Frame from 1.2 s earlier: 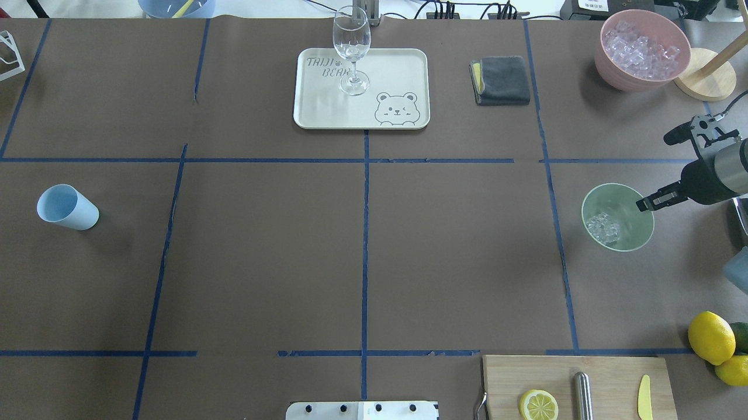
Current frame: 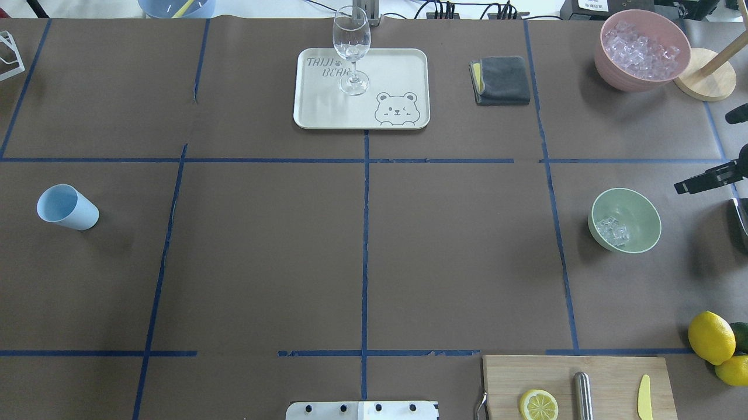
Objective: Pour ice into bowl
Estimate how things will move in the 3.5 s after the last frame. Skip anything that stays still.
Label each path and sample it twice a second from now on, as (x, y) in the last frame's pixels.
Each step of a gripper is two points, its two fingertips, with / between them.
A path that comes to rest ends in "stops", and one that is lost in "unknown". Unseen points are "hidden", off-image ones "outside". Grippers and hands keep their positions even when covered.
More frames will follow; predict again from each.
robot's right gripper: (734, 174)/outside outside outside outside stops

